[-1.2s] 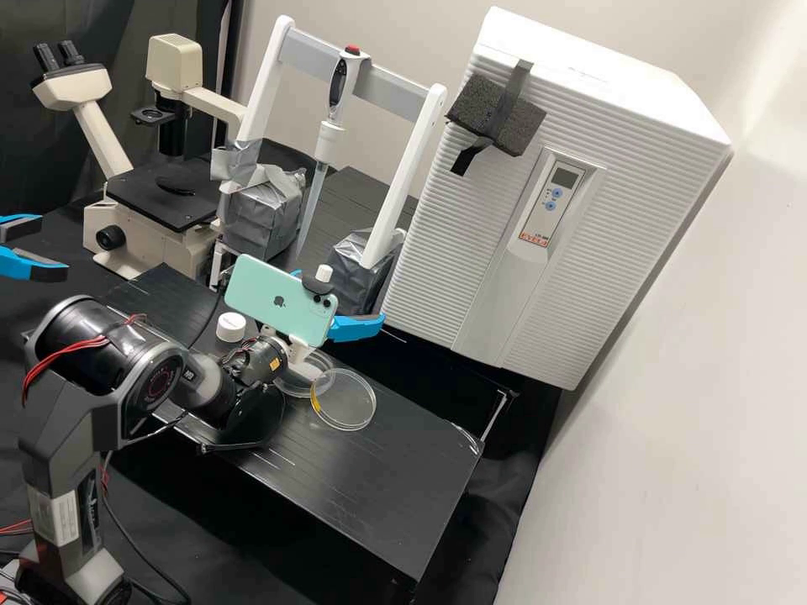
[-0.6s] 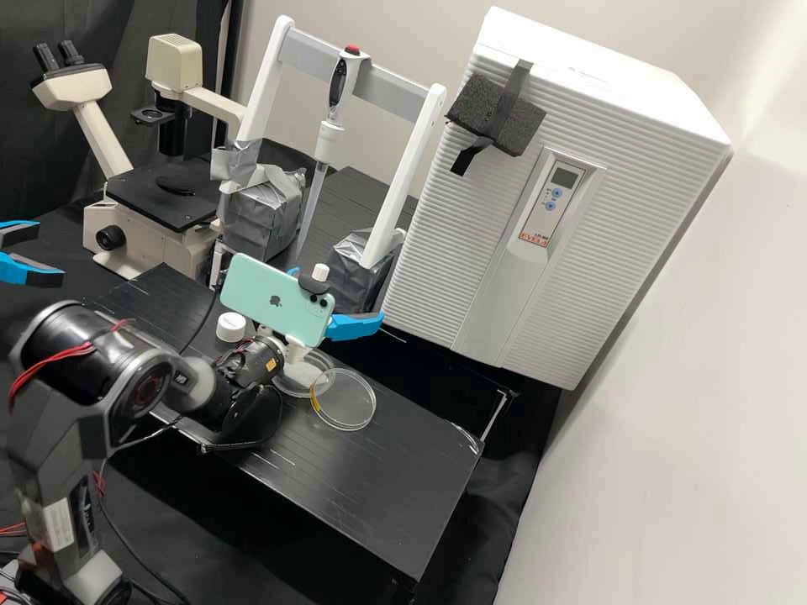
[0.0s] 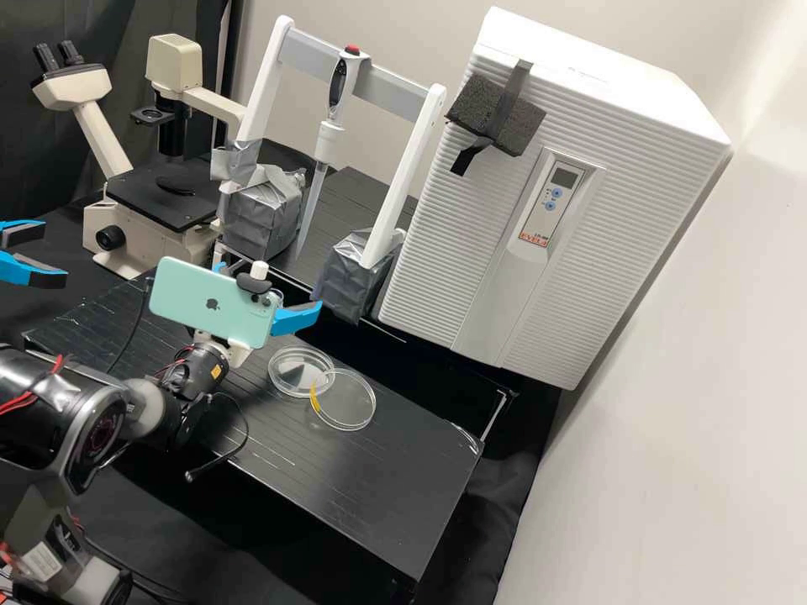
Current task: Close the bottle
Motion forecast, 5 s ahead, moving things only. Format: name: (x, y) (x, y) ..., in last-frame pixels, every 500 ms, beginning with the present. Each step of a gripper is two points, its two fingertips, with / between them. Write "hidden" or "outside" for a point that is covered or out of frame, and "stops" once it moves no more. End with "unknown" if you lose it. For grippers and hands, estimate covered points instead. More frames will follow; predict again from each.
robot's left gripper: (50, 277)/(31, 226) (50, 273)/(29, 223) (54, 270)/(33, 220) (56, 268)/(36, 218) (59, 268)/(39, 218) (63, 269)/(45, 219) (63, 269)/(45, 219) (60, 270)/(42, 221) (58, 268)/(37, 221) stops
robot's right gripper: (324, 311)/(209, 265) (301, 329)/(182, 286) (265, 319)/(218, 302) (259, 315)/(228, 304) (261, 307)/(231, 296) (260, 311)/(230, 300) (260, 312)/(230, 301) (280, 286)/(251, 274) (293, 266)/(265, 256) (295, 273)/(267, 263) (297, 279)/(269, 269)

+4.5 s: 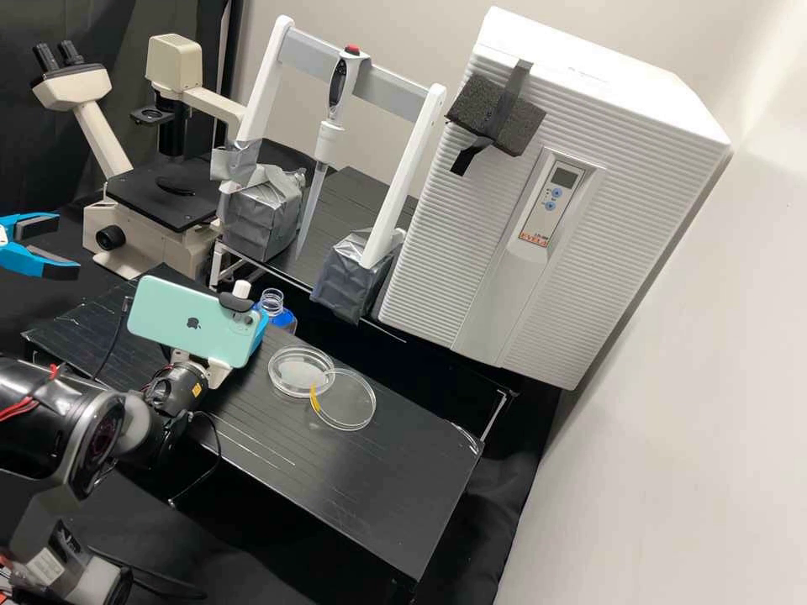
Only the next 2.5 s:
robot's right gripper: (263, 311)/(233, 300) (285, 281)/(256, 270) (293, 271)/(265, 260) (295, 274)/(267, 264) (295, 280)/(267, 270) (323, 304)/(216, 262)

